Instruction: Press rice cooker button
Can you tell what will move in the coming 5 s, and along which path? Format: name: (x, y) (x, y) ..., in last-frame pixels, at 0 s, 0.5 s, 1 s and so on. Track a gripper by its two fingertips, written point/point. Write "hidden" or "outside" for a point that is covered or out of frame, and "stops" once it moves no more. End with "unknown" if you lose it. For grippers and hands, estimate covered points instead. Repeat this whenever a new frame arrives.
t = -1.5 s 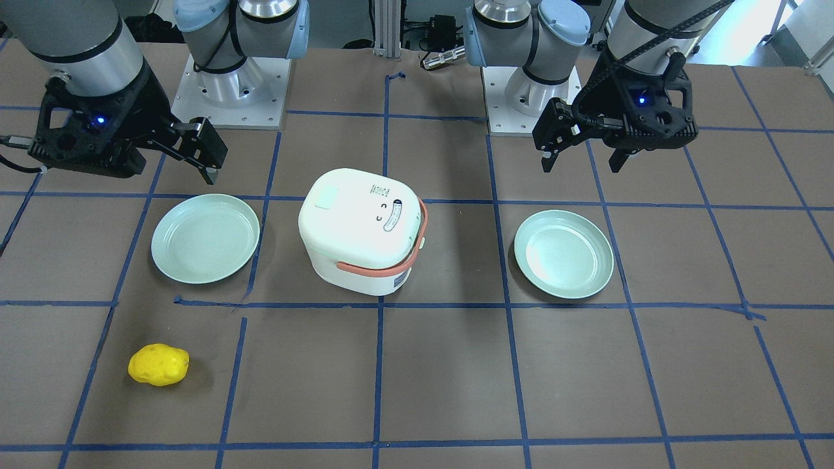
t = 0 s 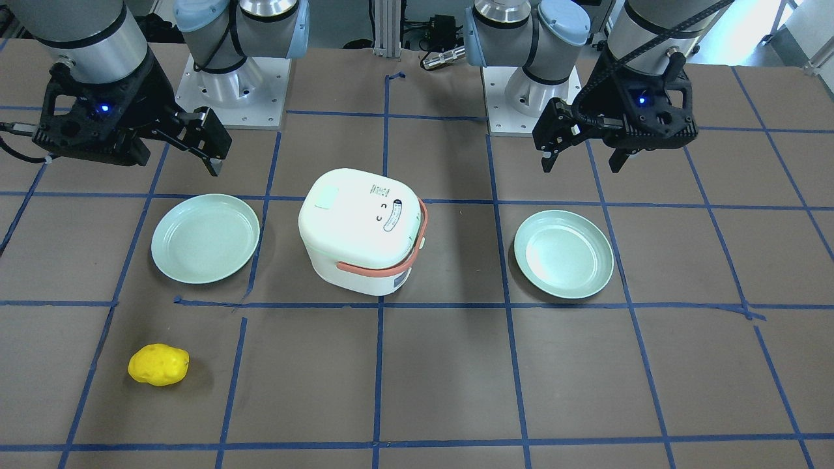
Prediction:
robot's right gripper: (215, 171)/(153, 161) (254, 176)/(227, 172) (293, 184)/(293, 184) (314, 193)/(314, 193) (320, 194)/(320, 194) (323, 195)/(323, 195) (324, 195)/(323, 195) (323, 196)/(323, 196) (312, 194)/(288, 191) (257, 185)/(193, 175) (197, 179)/(130, 170)

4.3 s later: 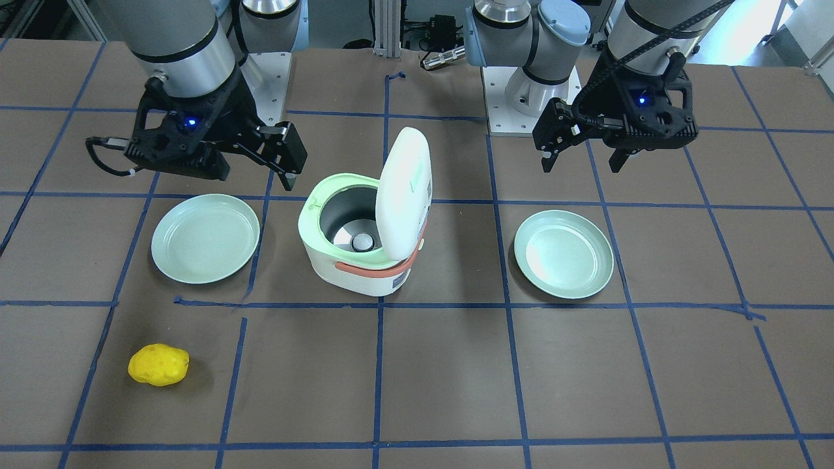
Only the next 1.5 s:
robot's right gripper: (285, 186)/(231, 177) (211, 180)/(145, 170) (191, 178)/(124, 169) (182, 177)/(114, 165)

